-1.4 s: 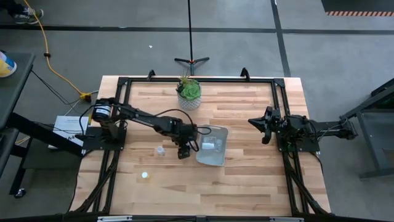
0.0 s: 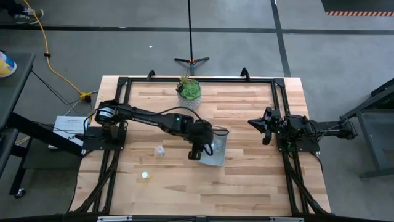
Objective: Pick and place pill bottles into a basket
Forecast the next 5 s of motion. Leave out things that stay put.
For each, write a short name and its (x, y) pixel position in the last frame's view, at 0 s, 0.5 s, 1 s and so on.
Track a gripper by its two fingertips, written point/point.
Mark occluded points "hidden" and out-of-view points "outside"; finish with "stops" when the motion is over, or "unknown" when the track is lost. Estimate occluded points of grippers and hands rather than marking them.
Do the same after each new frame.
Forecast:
robot's left gripper: (207, 141)/(206, 148) (209, 152)/(208, 159) (209, 148)/(208, 157) (191, 139)/(191, 147) (165, 140)/(167, 148) (155, 143)/(157, 151) (156, 147)/(158, 154) (162, 147)/(163, 154) (162, 145)/(165, 157) (163, 145)/(165, 156) (158, 147)/(161, 157)

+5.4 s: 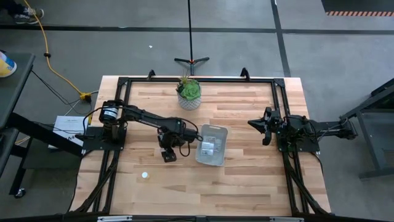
white pill bottle: (163, 150) hidden hidden hidden hidden (204, 158) stops
robot's left gripper: (162, 147)/(164, 157) (160, 144)/(161, 151) (200, 134)/(200, 141) (213, 150)/(212, 157) (215, 151)/(214, 158) (212, 154)/(211, 161) (212, 154)/(211, 162) (200, 149)/(200, 160) (169, 153)/(172, 164) (142, 168)/(146, 179) (144, 170)/(148, 181)

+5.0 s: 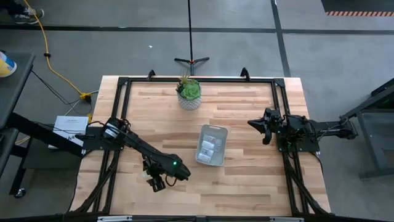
yellow pill bottle with white cap: (145, 176) (145, 176) (145, 176) (145, 176) (145, 175) (145, 175) hidden hidden hidden hidden (215, 161)
robot's left gripper: (144, 170)/(148, 181) (146, 170)/(149, 181) (141, 169)/(144, 180) (144, 171)/(147, 181) (145, 173)/(146, 179) (155, 167)/(156, 174) (202, 154)/(204, 160) (216, 156)/(219, 161) (214, 157)/(217, 162) (215, 156)/(219, 163) (237, 125)/(239, 133)

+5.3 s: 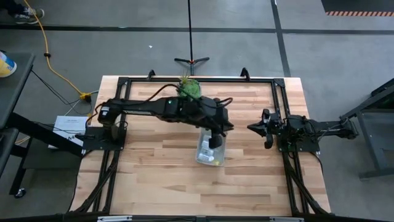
robot's left gripper: (232, 123)/(233, 127) (199, 119)/(200, 121) (165, 120)/(165, 122) (154, 116)/(154, 118) stops
robot's right gripper: (247, 127)/(247, 127) (253, 119)/(253, 119) (253, 118)/(253, 118) (251, 120)/(251, 120) (247, 123)/(247, 123) stops

